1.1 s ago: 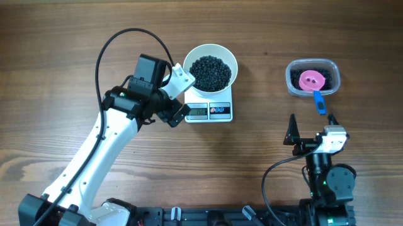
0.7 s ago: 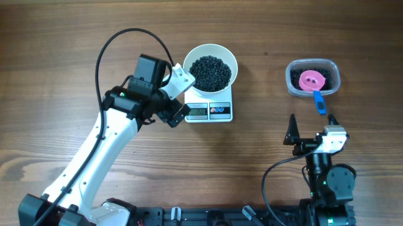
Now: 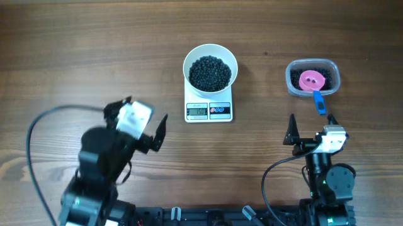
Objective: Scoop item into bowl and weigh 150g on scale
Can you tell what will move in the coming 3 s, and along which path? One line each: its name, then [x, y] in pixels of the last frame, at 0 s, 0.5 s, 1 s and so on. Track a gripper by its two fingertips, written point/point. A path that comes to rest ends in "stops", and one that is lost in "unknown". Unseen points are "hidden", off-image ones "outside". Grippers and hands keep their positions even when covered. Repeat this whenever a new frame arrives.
robot's left gripper: [132, 97]/[165, 115] [109, 114]/[146, 122] [100, 115]/[137, 119] [104, 119]/[138, 121] stops

